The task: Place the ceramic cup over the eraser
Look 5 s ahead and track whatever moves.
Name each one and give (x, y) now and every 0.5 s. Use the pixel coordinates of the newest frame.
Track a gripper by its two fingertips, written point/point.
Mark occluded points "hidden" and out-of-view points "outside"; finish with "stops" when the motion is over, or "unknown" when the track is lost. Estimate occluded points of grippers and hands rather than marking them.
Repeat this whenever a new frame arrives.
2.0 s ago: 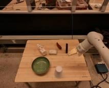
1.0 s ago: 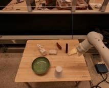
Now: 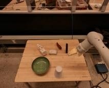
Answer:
robot's right gripper: (78, 56)/(69, 56) (78, 56)/(69, 56) (77, 54)/(69, 56) (77, 55)/(69, 61) (77, 55)/(69, 61) (76, 56)/(70, 65) (76, 56)/(70, 66) (75, 56)/(70, 67) (75, 56)/(69, 68) (66, 61)/(64, 75) (63, 62)/(62, 76)

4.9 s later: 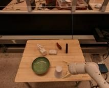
white ceramic cup: (59, 72) (59, 72) (59, 72) (59, 72) (59, 71) (65, 69) (73, 65) (78, 62) (77, 54) (76, 45) (74, 41)
robot's right gripper: (63, 63)/(62, 77) (62, 63)/(61, 76) (60, 65)/(58, 78) (59, 65)/(57, 78) (57, 67)/(56, 74) (62, 67)/(62, 68) (75, 61)/(74, 62) (76, 60)/(75, 61) (76, 51)/(75, 51) (75, 42)/(75, 42) (72, 37)/(72, 38)

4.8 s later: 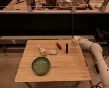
white ceramic cup: (75, 41) (72, 40) (70, 41) (68, 44) (67, 48) (67, 51) (66, 51) (65, 50) stops
robot's right gripper: (74, 39)/(74, 39) (70, 37)/(70, 37) (68, 38)/(67, 38) (67, 42)/(67, 42) (67, 45)/(64, 47) (68, 46)/(62, 52) (68, 47)/(62, 53) (68, 45)/(63, 51) (69, 43)/(63, 49) (71, 43)/(66, 49) (71, 43)/(66, 49)

